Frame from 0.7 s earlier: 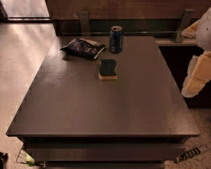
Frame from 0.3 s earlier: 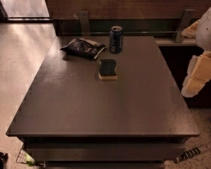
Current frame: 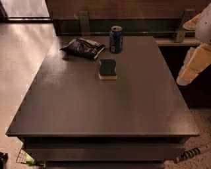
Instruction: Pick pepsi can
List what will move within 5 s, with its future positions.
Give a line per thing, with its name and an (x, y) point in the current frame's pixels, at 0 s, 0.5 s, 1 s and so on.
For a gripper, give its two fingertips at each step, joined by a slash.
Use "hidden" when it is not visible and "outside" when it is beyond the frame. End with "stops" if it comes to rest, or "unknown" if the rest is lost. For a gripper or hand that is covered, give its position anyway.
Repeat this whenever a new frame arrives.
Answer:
robot gripper: (181, 83)/(184, 26) (168, 63)/(186, 19) (151, 48)/(175, 16) (135, 38)/(159, 17) (125, 36)/(147, 19) (121, 38)/(142, 22) (117, 39)/(136, 24) (113, 41)/(131, 26) (110, 44)/(125, 29) (109, 42)/(117, 32) (109, 40)/(113, 33)

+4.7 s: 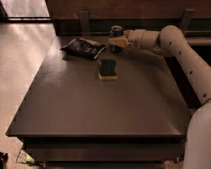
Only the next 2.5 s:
blue pepsi can: (116, 39) (115, 38) (114, 36) (114, 33) (115, 26) (116, 21)
robot gripper: (110, 41)/(114, 34) (109, 40)/(113, 32) (108, 38)/(112, 31) (108, 35)/(112, 28) (108, 28)/(113, 21) (109, 23)/(114, 15)

